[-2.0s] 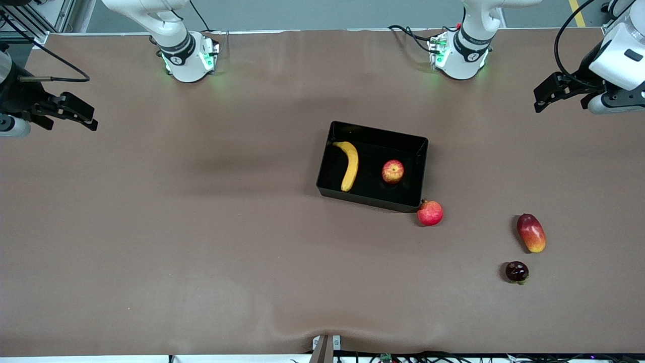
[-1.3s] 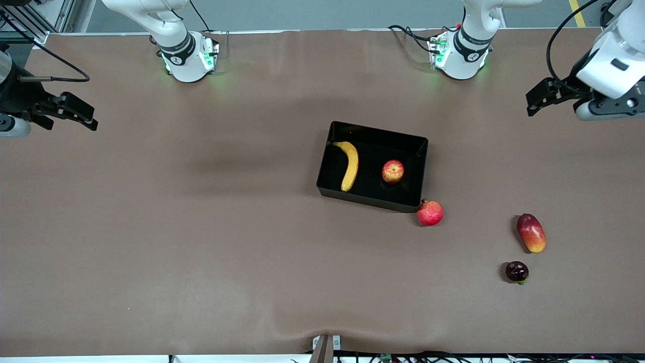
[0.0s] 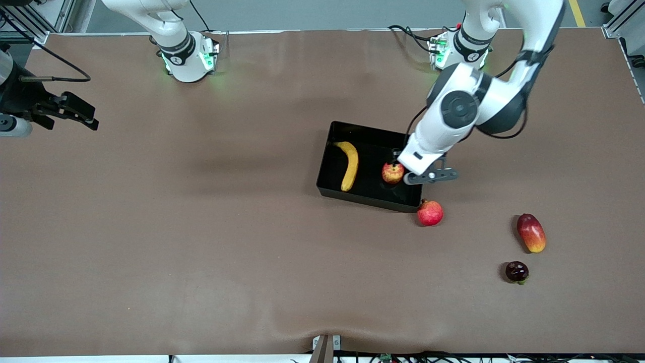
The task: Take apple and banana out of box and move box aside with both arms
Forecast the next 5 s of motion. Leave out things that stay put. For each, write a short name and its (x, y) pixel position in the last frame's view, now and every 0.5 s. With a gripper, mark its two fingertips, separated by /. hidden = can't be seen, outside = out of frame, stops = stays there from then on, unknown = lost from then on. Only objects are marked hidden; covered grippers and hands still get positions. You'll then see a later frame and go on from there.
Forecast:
red-yellow apple: (393, 171) (393, 171) (393, 171) (397, 172) (410, 174) (426, 178) (475, 200) (490, 210) stops
robot's left gripper: (393, 164)/(422, 162) (383, 170)/(409, 168) (382, 172)/(408, 171) (384, 173)/(404, 172) (379, 168)/(400, 167) (422, 177)/(447, 175) (481, 205)/(503, 202) (480, 212)/(500, 209) (478, 215)/(504, 212) (473, 210)/(502, 208) (402, 185)/(432, 185)

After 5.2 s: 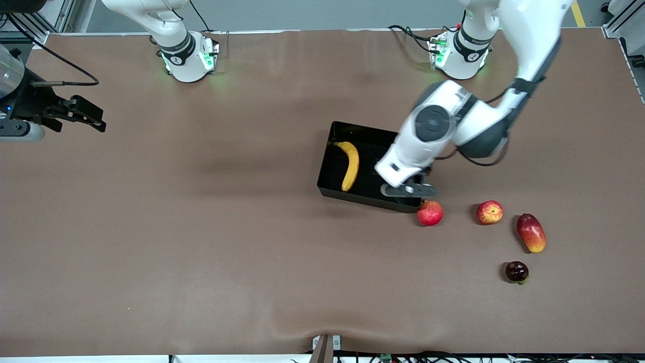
yellow banana: (349, 165) (349, 165) (349, 165) (348, 165) (345, 166) (341, 170) (356, 180) (397, 194) (439, 209) (456, 224) (467, 239)
robot's left gripper: (381, 175)/(411, 176) (345, 167)/(373, 168) (338, 168)/(364, 169) (335, 167)/(360, 168) (335, 170)/(353, 170) (338, 172)/(348, 172) (337, 181)/(348, 181) (360, 186)/(372, 185) (438, 212)/(452, 212) (462, 238)/(474, 240) (466, 255)/(477, 256)
robot's right gripper: (62, 128)/(103, 128) (67, 131)/(107, 131) (67, 132)/(107, 132) (67, 132)/(107, 132) (67, 132)/(107, 132) (70, 132)/(110, 131) (78, 134)/(118, 133) (142, 156)/(178, 150) (210, 174)/(242, 163) (261, 190)/(289, 178) (294, 190)/(320, 180)

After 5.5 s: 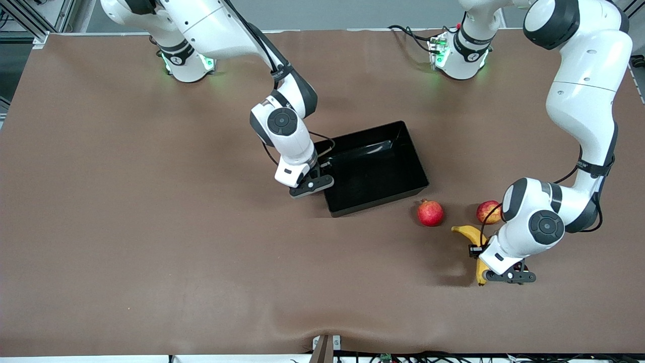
black box: (369, 168) (365, 169) (352, 182) (276, 201) (213, 201) (183, 197) (159, 193) (143, 191) stops
robot's left gripper: (475, 256)/(487, 257) (469, 254)/(480, 254) (465, 260)/(492, 260) (489, 255)/(522, 255) (523, 217)/(560, 213) (532, 174)/(572, 168) (514, 142)/(554, 138) (516, 130)/(556, 125) (528, 129)/(567, 123) (527, 126)/(567, 121) (531, 122)/(572, 117)
robot's right gripper: (303, 190)/(327, 181) (313, 189)/(320, 186) (300, 198)/(301, 197) (218, 205)/(220, 205) (154, 204)/(156, 204) (108, 200)/(109, 201) (93, 191)/(94, 191) (99, 192)/(101, 193) (94, 193)/(95, 193) (78, 195)/(96, 194) (60, 189)/(87, 187)

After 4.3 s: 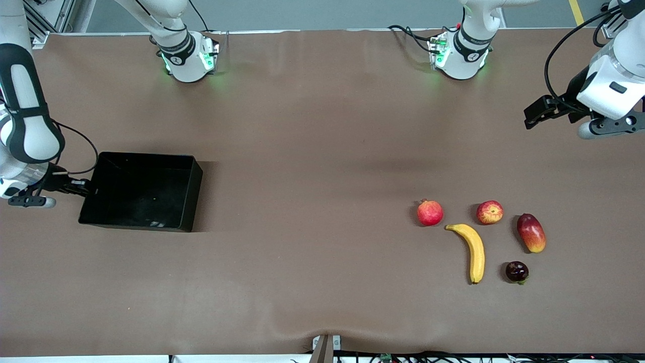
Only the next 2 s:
robot's right gripper: (87, 194)/(98, 194) (62, 192)/(88, 189) (53, 188)/(84, 185) (39, 144)/(76, 143) (22, 111)/(63, 112)

